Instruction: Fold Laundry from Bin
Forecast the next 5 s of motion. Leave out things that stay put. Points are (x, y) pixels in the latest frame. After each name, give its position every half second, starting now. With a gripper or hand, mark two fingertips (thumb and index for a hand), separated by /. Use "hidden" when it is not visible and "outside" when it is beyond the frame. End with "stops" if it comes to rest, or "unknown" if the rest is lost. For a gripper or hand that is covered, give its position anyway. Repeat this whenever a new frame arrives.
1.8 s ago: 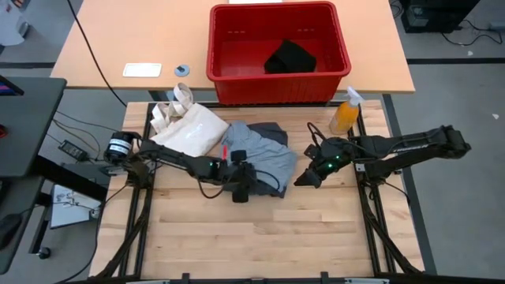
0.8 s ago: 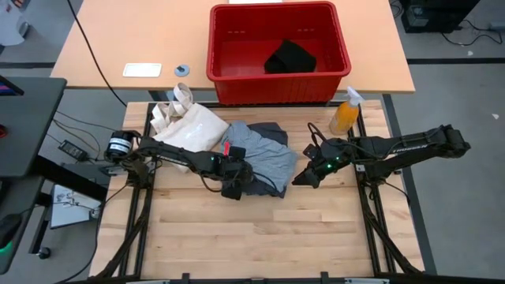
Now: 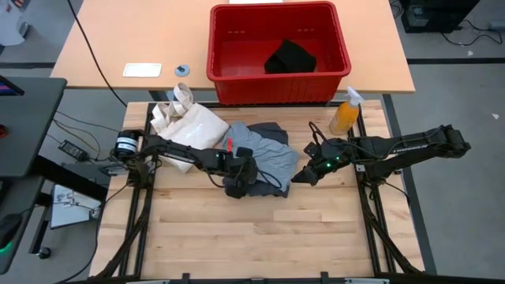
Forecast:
robot's left gripper: (251, 172)/(249, 178) (255, 167)/(255, 167) (258, 160)/(258, 160) (259, 166)/(259, 177) (264, 159)/(264, 175) (267, 156)/(267, 171) (268, 157)/(268, 165) (269, 160)/(269, 169) (267, 154)/(267, 155) (266, 156)/(267, 157) (263, 161)/(269, 172)
robot's right gripper: (291, 181)/(294, 178) (297, 182)/(300, 180) (285, 183)/(289, 180) (284, 175)/(289, 171) (284, 176)/(289, 174) (284, 178)/(288, 175) (284, 181)/(289, 178) (284, 180)/(288, 178) (295, 178)/(297, 176) (291, 178)/(297, 175) (286, 159)/(293, 155)

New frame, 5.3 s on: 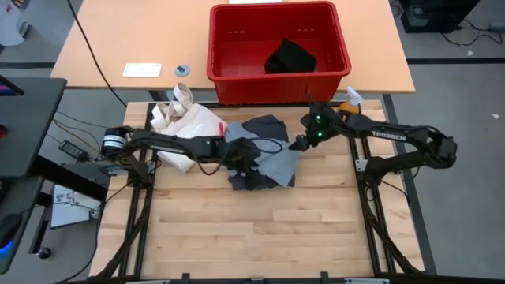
light blue-gray shirt: (263, 153) (263, 155) (261, 155) (257, 160) (258, 165) (260, 170) (259, 170) (257, 169) (252, 168) (248, 176) (245, 181)
dark gray folded garment: (262, 155) (262, 155) (262, 155) (259, 158) (258, 161) (259, 166) (259, 166) (259, 167) (258, 169) (256, 178) (255, 184)
robot's left gripper: (259, 166)/(265, 178) (255, 147)/(264, 158) (246, 151)/(256, 160) (246, 154)/(256, 164) (254, 154)/(261, 166) (231, 163)/(237, 177) (249, 161)/(256, 175) (276, 183)/(282, 197) (269, 194)/(276, 209) (246, 217)/(250, 233) (262, 214)/(264, 233)
robot's right gripper: (288, 149)/(295, 146) (298, 153)/(305, 155) (289, 154)/(296, 156) (281, 156)/(283, 158) (281, 163)/(282, 165) (286, 184)/(288, 185) (286, 184)/(288, 186) (290, 172)/(292, 173) (296, 177)/(299, 176) stops

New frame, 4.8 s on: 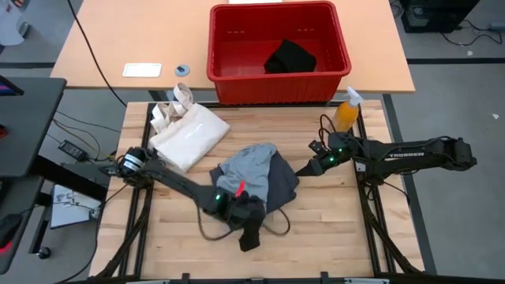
light blue-gray shirt: (245, 181) (245, 181) (245, 181) (245, 180) (245, 180) (246, 181) (248, 183) (249, 184) (251, 184) (255, 183) (260, 185)
robot's left gripper: (254, 216)/(259, 233) (262, 212)/(263, 230) (264, 207)/(265, 216) (266, 204)/(266, 205) (259, 199)/(259, 200) (261, 185)/(261, 186) (266, 184)/(267, 185) (266, 196)/(266, 198) (275, 204)/(275, 205) (284, 201)/(286, 206) (257, 176)/(263, 189)
robot's right gripper: (295, 175)/(296, 174) (295, 176)/(296, 175) (295, 178)/(296, 177) (294, 178)/(293, 177) (285, 177)/(286, 177) (272, 174)/(274, 182) (260, 173)/(264, 187) (247, 175)/(250, 187) (251, 169)/(255, 181) (253, 172)/(257, 177) (254, 176)/(255, 177)

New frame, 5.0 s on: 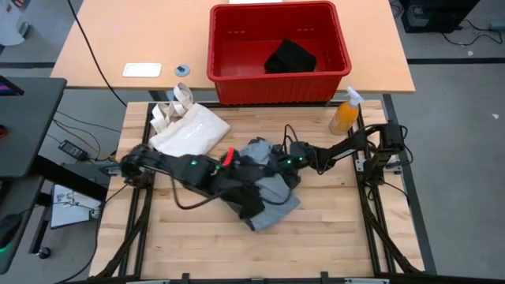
light blue-gray shirt: (260, 185) (263, 178) (270, 138) (275, 99) (284, 58) (290, 35) (292, 37) (289, 49) (285, 59) stops
human hand: outside outside outside outside outside (325, 229)/(335, 223) (319, 203)/(329, 198) (305, 211)/(316, 205) (298, 221)/(312, 217) (314, 220)/(340, 220) (319, 226)/(342, 222)
robot's left gripper: (257, 176)/(263, 189) (237, 153)/(242, 162) (248, 135)/(250, 143) (230, 102)/(231, 106) (228, 79)/(228, 81) (226, 62)/(227, 63) (220, 53)/(221, 54) (221, 54)/(221, 55) (220, 56)/(220, 57) stops
robot's right gripper: (254, 176)/(255, 177) (257, 159)/(257, 160) (272, 124)/(271, 124) (279, 78)/(279, 78) (300, 22)/(300, 23) outside (298, 8)/(298, 9) (284, 33)/(285, 33) (271, 53)/(274, 56) (292, 51)/(301, 56) (291, 54)/(301, 55)

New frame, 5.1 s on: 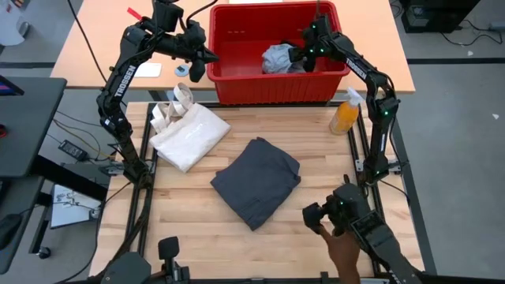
human hand: (320, 227)/(342, 222) (335, 222)/(346, 215) (332, 219)/(344, 211) (342, 213)/(353, 204) (339, 213)/(353, 202) (318, 247)/(339, 239) outside outside outside outside outside
robot's left gripper: (219, 59)/(219, 60) (219, 58)/(219, 59) (223, 54)/(224, 55) (223, 57)/(223, 58) (224, 56)/(225, 57) (237, 87)/(237, 87) (253, 80)/(253, 80) (276, 120)/(276, 120) (281, 149)/(280, 149) (259, 173)/(259, 173) (231, 182)/(231, 184)
robot's right gripper: (291, 54)/(302, 52) (297, 55)/(305, 45) (295, 61)/(300, 52) (307, 51)/(308, 50) (310, 51)/(314, 46) (285, 33)/(290, 30) (297, 52)/(302, 49) (310, 76)/(315, 73) (315, 91)/(319, 88) (320, 103)/(325, 100) (299, 156)/(303, 152)

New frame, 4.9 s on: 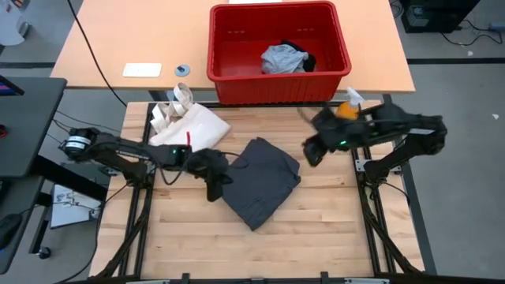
robot's left gripper: (233, 181)/(233, 181) (239, 178)/(240, 187) (242, 180)/(244, 191) (238, 176)/(242, 186) (238, 188)/(243, 197) (241, 187)/(245, 196) (241, 189)/(245, 198) stops
robot's right gripper: (303, 144)/(307, 140) (279, 205)/(283, 203) (286, 213)/(293, 214) (284, 195)/(295, 198) (277, 180)/(288, 184) (277, 202)/(288, 206) (258, 201)/(266, 206) (251, 196)/(257, 199) (254, 203)/(264, 205) (252, 201)/(261, 205) (263, 198)/(274, 199)

